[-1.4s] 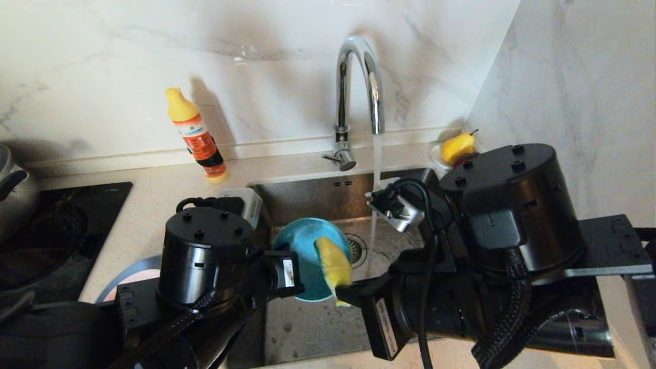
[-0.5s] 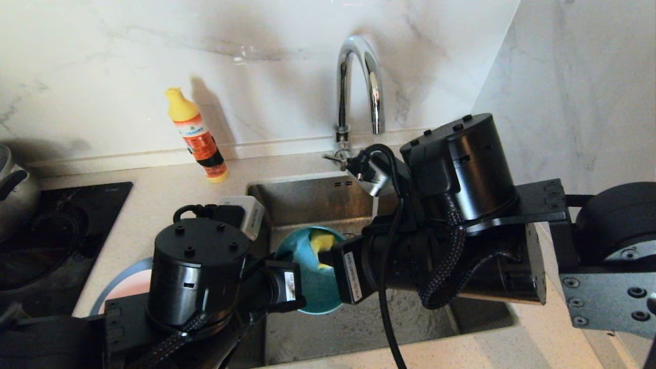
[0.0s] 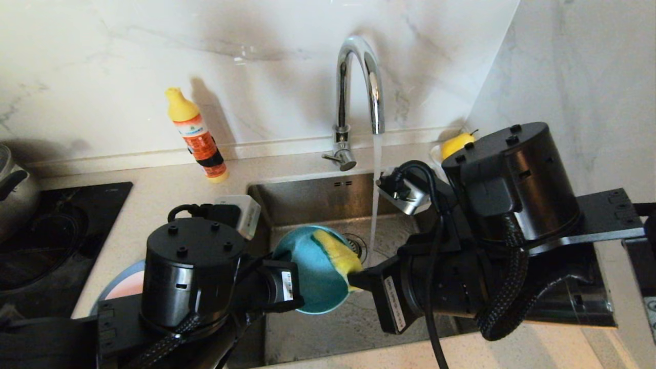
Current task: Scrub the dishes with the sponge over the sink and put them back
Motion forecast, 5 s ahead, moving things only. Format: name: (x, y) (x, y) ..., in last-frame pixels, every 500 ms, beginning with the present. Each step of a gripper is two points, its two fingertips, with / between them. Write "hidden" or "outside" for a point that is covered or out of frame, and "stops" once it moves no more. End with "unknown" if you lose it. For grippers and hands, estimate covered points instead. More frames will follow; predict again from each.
teal bowl: (314, 270) (313, 266) (313, 262) (312, 259) (311, 258) (309, 258) (308, 258) (307, 260) (305, 259) (304, 254) (303, 253)
yellow and green sponge: (336, 259) (327, 270) (319, 281) (315, 283) (335, 251) (335, 245) (326, 252) (325, 247) (329, 250) (318, 269) (304, 281)
robot's left gripper: (283, 254)/(284, 254) (283, 248)/(285, 248) (283, 245)/(284, 245) (282, 245)/(284, 245) (280, 245)/(282, 245) (279, 245)/(281, 245) (278, 244)/(280, 244) (278, 246)/(279, 246) (276, 246)/(277, 246) stops
robot's right gripper: (354, 276)/(355, 275) (337, 304)/(338, 303) (307, 315)/(308, 315) (319, 296)/(320, 296) (343, 259)/(344, 259) (341, 233)/(342, 232) (323, 268)/(324, 267) (318, 258)/(319, 257) (343, 257)/(344, 257) (335, 291)/(336, 290) (302, 299)/(303, 298)

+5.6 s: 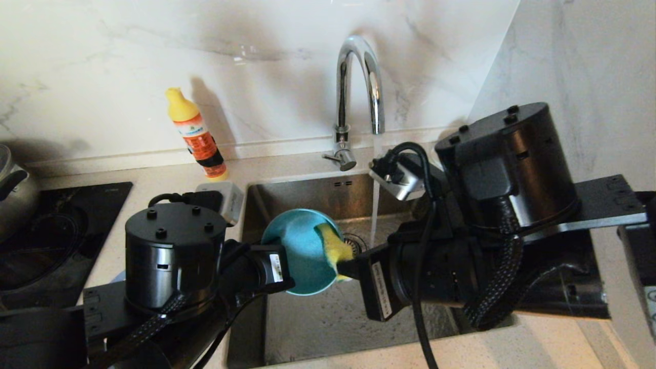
teal bowl: (302, 252) (301, 252) (319, 263) (340, 259) (354, 245) (359, 228) (363, 224) (356, 229) (349, 234) (326, 227) (292, 203)
yellow and green sponge: (333, 251) (357, 239) (427, 236) (494, 246) (521, 249) (521, 253) (517, 263) (517, 265) (517, 267) (517, 270) (517, 274)
robot's left gripper: (272, 240)/(274, 240) (272, 241)/(273, 241) (284, 249)/(286, 249) (320, 262)/(321, 262) (327, 252)/(328, 251) (335, 238)/(336, 237) (341, 235)/(342, 234) (341, 236)/(342, 236) (335, 242)/(336, 242) (300, 232)/(301, 232) (267, 202)/(268, 201)
robot's right gripper: (344, 264)/(345, 263) (380, 243)/(381, 243) (428, 245)/(429, 245) (513, 260)/(514, 259) (531, 261)/(531, 261) (531, 264)/(531, 264) (525, 276)/(526, 276) (526, 274)/(527, 274) (527, 278)/(528, 278) (526, 283)/(526, 283) (526, 287)/(527, 287)

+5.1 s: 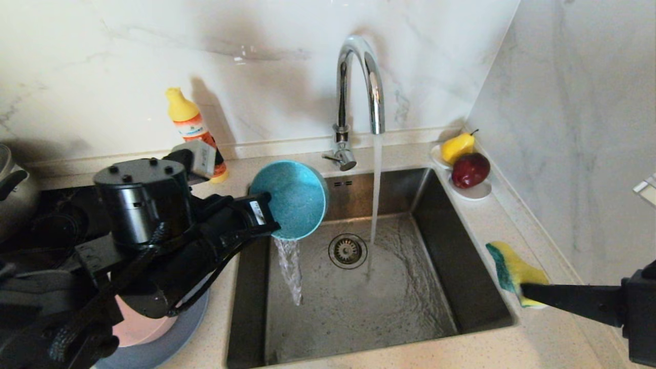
teal bowl: (288, 200) (265, 163) (245, 143) (226, 123) (237, 156) (188, 142) (77, 170) (33, 193) (34, 214) (36, 227) (38, 231)
yellow and green sponge: (517, 275) (514, 276) (512, 275) (511, 275) (513, 276) (513, 279) (508, 288) (501, 291) (497, 296) (495, 299) (495, 301)
robot's left gripper: (263, 195)/(264, 195) (239, 159)/(240, 158) (214, 127)/(215, 127) (207, 119)/(208, 119) (221, 159)/(222, 159) (165, 156)/(166, 156) (39, 196)/(41, 194) (9, 226)/(10, 224) (7, 249)/(8, 247) (18, 260)/(19, 259) (13, 267)/(25, 251)
robot's right gripper: (526, 287)/(526, 287) (523, 288)/(524, 288) (520, 288)/(521, 288) (520, 288)/(520, 288) (522, 290)/(522, 290) (523, 291)/(523, 291) (517, 300)/(517, 300) (509, 304)/(510, 304) (505, 309)/(505, 309) (506, 315)/(507, 315) (505, 315)/(505, 315)

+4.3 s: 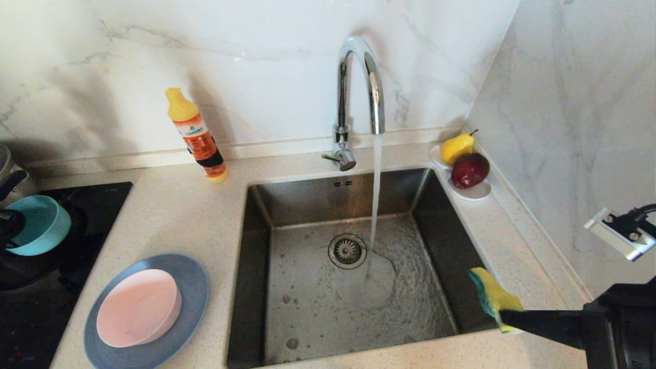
teal bowl: (35, 225) (37, 229) (40, 233) stops
yellow and green sponge: (495, 298) (495, 300) (494, 302) (494, 304) (495, 306) (496, 309) (498, 313) (496, 311) (493, 310) stops
pink bowl: (139, 307) (139, 307) (139, 307) (139, 307) (139, 307) (139, 307) (139, 307) (139, 307) (136, 308) (123, 308) (120, 307)
blue plate: (147, 313) (147, 313) (147, 313) (147, 313) (147, 313) (147, 313) (147, 313) (147, 313) (143, 313) (131, 314) (127, 314)
robot's left gripper: (12, 254)/(13, 253) (20, 262)/(21, 261) (0, 264)/(23, 234) (3, 229)/(25, 205) (65, 294)/(66, 293) (67, 333)/(104, 312) (77, 343)/(130, 312) (92, 334)/(146, 300) (104, 323)/(156, 290) (91, 323)/(146, 289) (75, 320)/(132, 284)
robot's right gripper: (505, 313)/(506, 313) (506, 315)/(506, 315) (504, 316)/(505, 316) (504, 318)/(504, 318) (502, 319)/(503, 319) (503, 323)/(504, 323) (507, 329)/(507, 329) (506, 328)/(507, 328) (503, 325)/(503, 325) (497, 320)/(498, 320) (497, 321)/(498, 320)

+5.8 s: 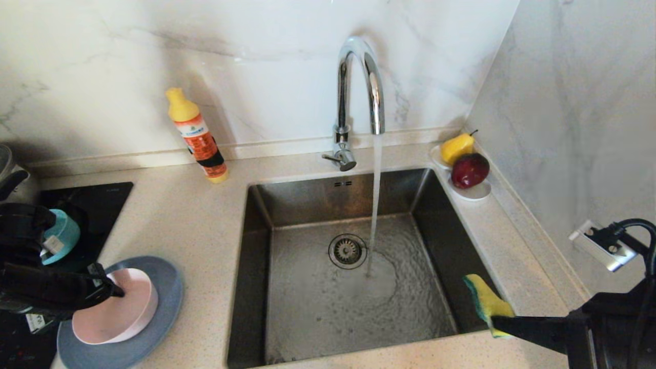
yellow and green sponge: (489, 305) (487, 307) (485, 308) (483, 307) (480, 309) (476, 310) (468, 313) (467, 316) (464, 305) (470, 299) (470, 297)
pink bowl: (115, 305) (111, 287) (100, 266) (78, 235) (88, 211) (127, 196) (204, 206) (287, 218) (331, 226) (358, 227) (367, 218)
robot's left gripper: (90, 313)/(118, 295) (89, 298)/(90, 297) (77, 291)/(78, 290) (51, 258)/(52, 257) (44, 227)/(45, 226) (105, 212)/(106, 211) (184, 217)/(185, 217) (263, 227)/(263, 227) (307, 236)/(307, 236) (332, 238)/(333, 238) (339, 227)/(340, 227)
robot's right gripper: (497, 319)/(498, 319) (496, 319)/(497, 319) (493, 323)/(494, 323) (491, 320)/(492, 320) (488, 320)/(489, 319) (483, 324)/(484, 323) (476, 328)/(477, 327) (476, 330)/(476, 329) (471, 317)/(471, 317) (477, 309)/(478, 309) (477, 309)/(478, 309)

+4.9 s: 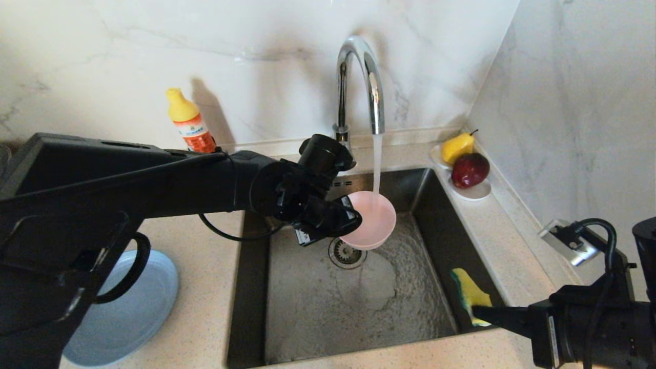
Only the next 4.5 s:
pink bowl: (366, 220) (370, 213) (370, 216) (366, 217) (337, 205) (314, 188) (301, 167) (284, 144) (277, 132) (276, 133)
robot's left gripper: (338, 230)/(339, 229) (343, 224)/(344, 223) (344, 225)/(345, 225) (341, 228)/(341, 228) (308, 213)/(309, 212) (280, 202)/(281, 202) (270, 167)/(271, 167) (259, 145)/(259, 144) (253, 134)/(254, 134) (251, 129)/(251, 128)

